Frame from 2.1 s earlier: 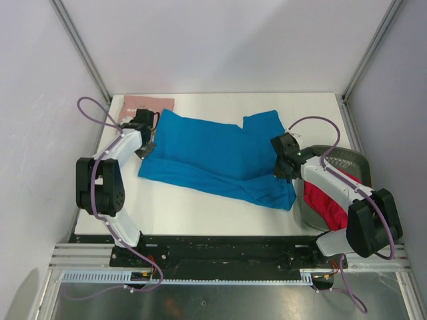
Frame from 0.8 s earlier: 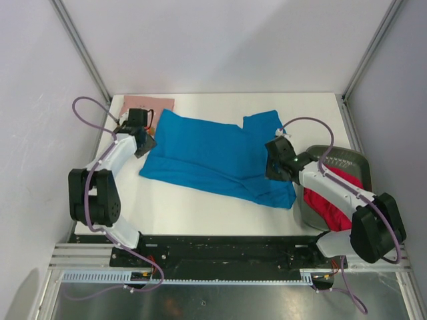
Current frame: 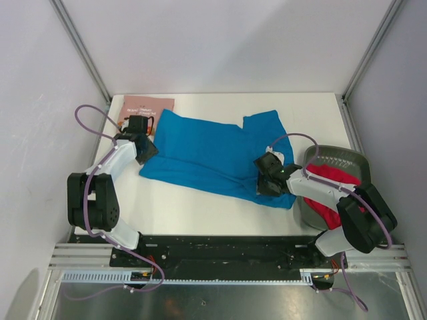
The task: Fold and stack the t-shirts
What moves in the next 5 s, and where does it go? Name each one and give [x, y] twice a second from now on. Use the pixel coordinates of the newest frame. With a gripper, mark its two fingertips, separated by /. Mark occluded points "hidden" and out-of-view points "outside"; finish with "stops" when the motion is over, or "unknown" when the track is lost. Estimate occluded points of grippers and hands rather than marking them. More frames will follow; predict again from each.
robot's left gripper: [147, 160]/[153, 155] [147, 160]/[153, 155] [147, 160]/[154, 155] [148, 160]/[154, 156] [148, 160]/[154, 156] [148, 160]/[154, 156] [148, 160]/[155, 156] [149, 160]/[155, 156] [149, 160]/[155, 155] [149, 160]/[155, 155] [145, 168]/[151, 164]
robot's right gripper: [259, 193]/[267, 194] [256, 195]/[263, 196] [254, 196]/[260, 196] [255, 191]/[257, 191] [253, 175]/[253, 175] [251, 162]/[256, 161] [259, 163]/[263, 163] [264, 180]/[267, 180] [267, 172]/[269, 173] [263, 159]/[267, 159] [257, 157]/[261, 157]

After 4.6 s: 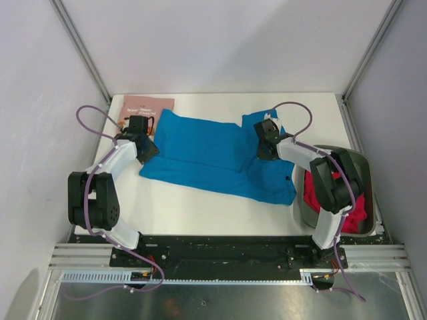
robot's left gripper: [149, 160]/[155, 155] [143, 169]/[149, 164] [141, 169]/[147, 164] [141, 169]/[147, 164] [139, 171]/[145, 166] [141, 165]/[146, 161] [149, 158]/[155, 154] [150, 157]/[151, 156] [150, 151]/[150, 151] [144, 152]/[150, 147] [137, 166]/[140, 163]
robot's right gripper: [263, 156]/[267, 157] [251, 156]/[255, 157] [247, 159]/[251, 159] [243, 158]/[243, 158] [242, 157]/[248, 158] [250, 165]/[255, 165] [255, 182]/[260, 183] [258, 188]/[263, 189] stops

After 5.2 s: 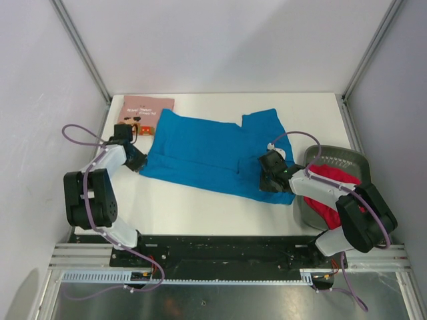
blue t-shirt: [222, 157] [222, 157] [222, 157] [222, 157] [222, 157] [219, 159] [213, 165] [209, 170] [208, 170] [207, 171] [207, 177]
robot's left gripper: [143, 168]/[145, 166] [143, 172]/[145, 170] [134, 171]/[138, 166] [137, 179]/[141, 175] [138, 176]/[142, 172] [139, 173]/[139, 173] [124, 192]/[124, 192] [121, 202]/[121, 202] [122, 205]/[122, 205] [122, 205]/[122, 205] [122, 214]/[122, 214]
robot's right gripper: [260, 188]/[265, 188] [261, 187]/[265, 188] [262, 189]/[267, 189] [266, 188]/[270, 189] [268, 190]/[272, 191] [271, 193]/[276, 195] [278, 201]/[282, 203] [275, 212]/[281, 214] [278, 207]/[284, 210] [282, 207]/[282, 207] [287, 217]/[287, 217]

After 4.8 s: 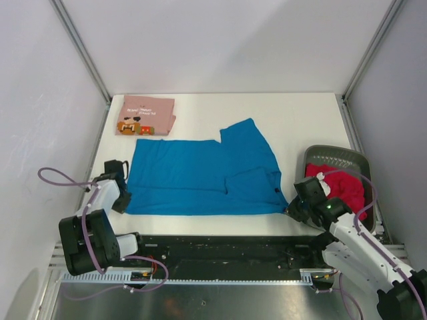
robot's left gripper: [122, 211]/[122, 211] [120, 220]/[123, 214] [113, 172]/[121, 163] [137, 145]/[142, 143] [138, 145]/[143, 143] [140, 143]/[140, 143] [139, 141]/[139, 141] stops
robot's right gripper: [286, 212]/[286, 212] [286, 221]/[292, 226] [269, 180]/[278, 184] [255, 151]/[263, 154] [255, 153]/[264, 155] [257, 151]/[265, 154] [257, 134]/[265, 137] [256, 126]/[263, 128] [255, 129]/[259, 130] [258, 128]/[258, 128] [262, 127]/[262, 127]

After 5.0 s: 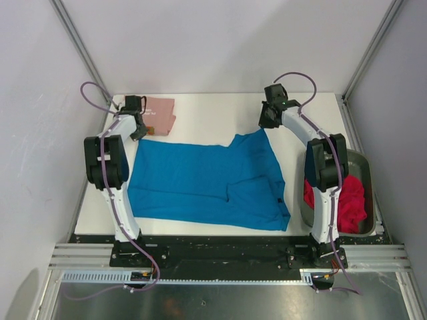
robot's left gripper: [140, 138]/[140, 138] [141, 135]/[141, 135] [141, 130]/[141, 130] [137, 143]/[137, 143] [133, 156]/[133, 156] [132, 157]/[132, 157] [133, 168]/[133, 168] [131, 168]/[131, 168] [132, 172]/[132, 172] [128, 172]/[134, 166] [142, 162]/[144, 161]
robot's right gripper: [263, 127]/[263, 127] [267, 117]/[267, 117] [268, 123]/[268, 123] [267, 143]/[267, 143] [273, 174]/[273, 174] [276, 174]/[276, 174] [273, 181]/[273, 181] [275, 182]/[275, 182] [277, 186]/[277, 186] [274, 190]/[274, 190] [273, 190]/[273, 190]

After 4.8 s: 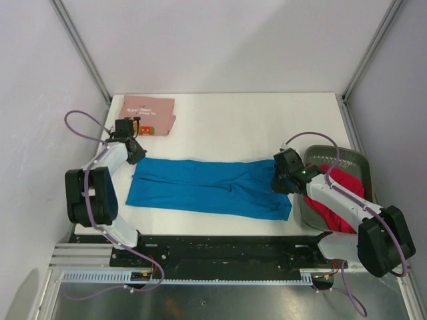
robot's left gripper: [139, 160]/[141, 158] [141, 159]/[142, 159] [139, 159]/[140, 158] [141, 152]/[146, 148] [223, 159]/[231, 160] [236, 170]/[243, 172] [239, 174]/[246, 176] [243, 175]/[246, 176] [241, 176]/[241, 176] [234, 179]/[234, 179] [233, 180]/[233, 180]
robot's right gripper: [273, 190]/[273, 190] [272, 190]/[272, 190] [262, 184]/[270, 185] [252, 170]/[260, 170] [273, 181]/[280, 183] [274, 190]/[281, 193] [272, 191]/[279, 194] [273, 193]/[274, 193] [269, 192]/[269, 192] [262, 199]/[262, 199] [261, 200]/[261, 200]

